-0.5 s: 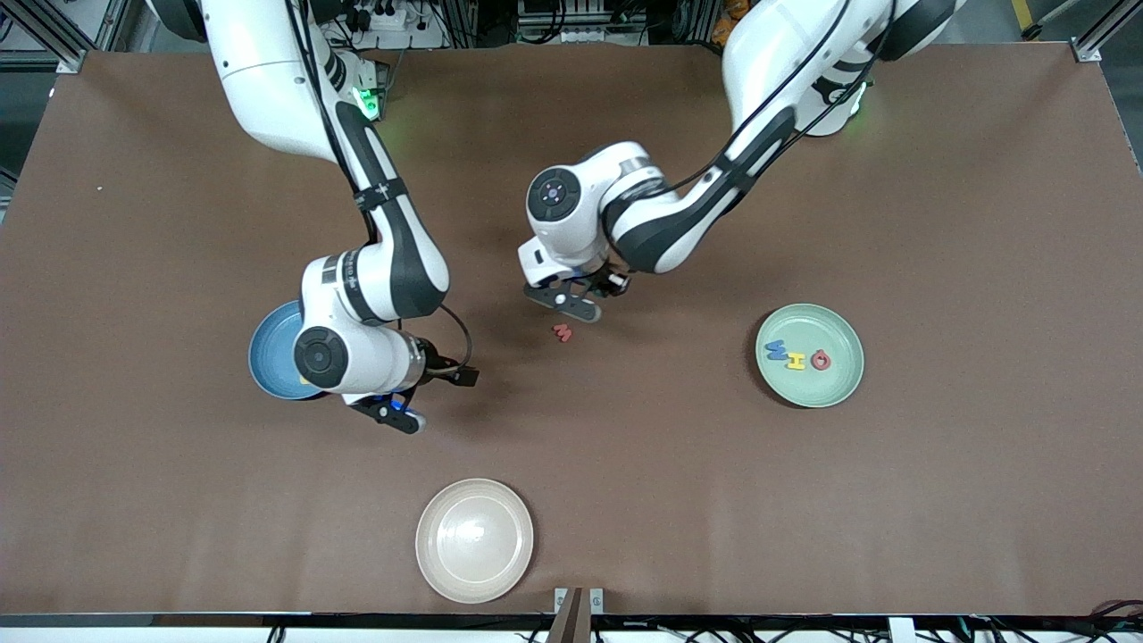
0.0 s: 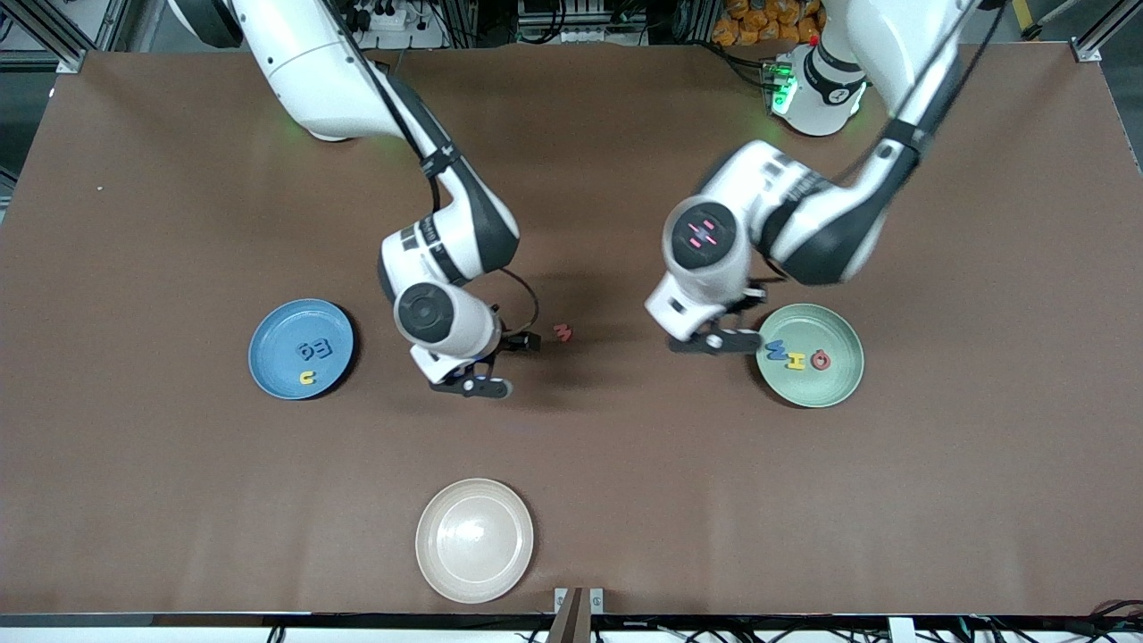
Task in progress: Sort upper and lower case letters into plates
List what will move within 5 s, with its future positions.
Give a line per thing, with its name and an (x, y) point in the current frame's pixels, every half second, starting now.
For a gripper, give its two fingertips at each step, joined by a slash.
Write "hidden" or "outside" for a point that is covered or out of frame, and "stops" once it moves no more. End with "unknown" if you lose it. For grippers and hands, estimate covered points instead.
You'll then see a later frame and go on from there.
robot's left gripper: (712, 309)/(729, 308) (801, 332)/(817, 330) (795, 341)/(833, 339) (835, 345)/(898, 340) (847, 317)/(916, 312) (896, 304)/(967, 301) (909, 281)/(982, 279) (913, 264)/(987, 262) (918, 271)/(993, 268) (922, 267)/(997, 264) (922, 261)/(997, 258)
robot's right gripper: (479, 341)/(527, 345) (534, 331)/(579, 315) (554, 331)/(593, 308) (554, 332)/(590, 307) (545, 341)/(581, 315) (548, 339)/(578, 317) (557, 335)/(570, 326) (558, 337)/(569, 330) (466, 366)/(479, 358) (336, 374)/(350, 366) (305, 358)/(318, 351)

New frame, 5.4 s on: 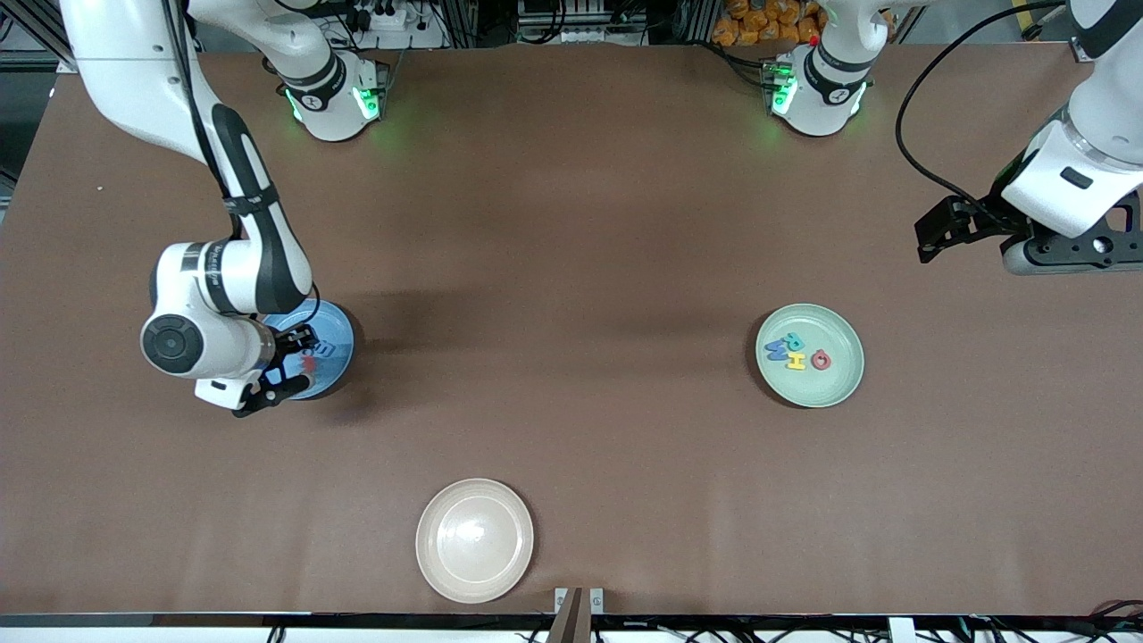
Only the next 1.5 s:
robot's right gripper: (280, 356)/(307, 344) (231, 356)/(283, 334) (173, 309)/(236, 289) (111, 247)/(182, 232)

